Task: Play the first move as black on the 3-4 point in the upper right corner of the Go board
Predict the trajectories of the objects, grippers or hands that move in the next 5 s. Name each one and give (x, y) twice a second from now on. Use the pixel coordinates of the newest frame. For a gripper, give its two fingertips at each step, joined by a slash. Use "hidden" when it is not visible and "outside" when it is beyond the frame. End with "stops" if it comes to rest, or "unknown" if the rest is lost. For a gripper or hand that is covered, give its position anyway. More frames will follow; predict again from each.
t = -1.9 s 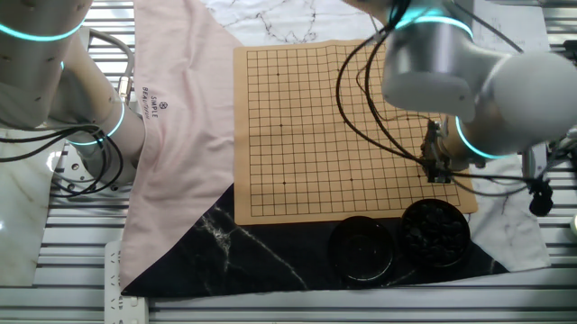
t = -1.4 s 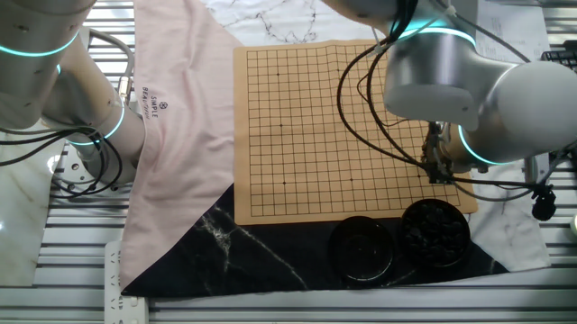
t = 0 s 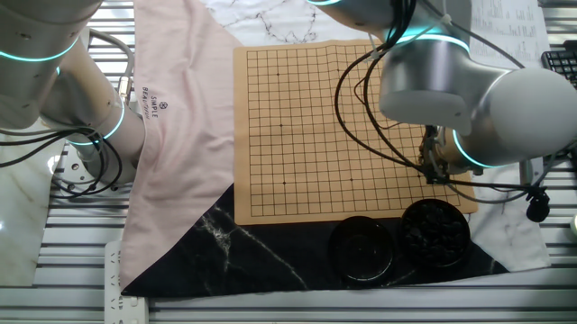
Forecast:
gripper: (422, 158)/(422, 160) (421, 157)/(421, 159) (419, 157)/(419, 159) (420, 155)/(420, 163) (420, 159)/(420, 168) (427, 157)/(428, 166) (440, 154)/(440, 154) (448, 146)/(448, 146) (447, 138)/(447, 138) stops

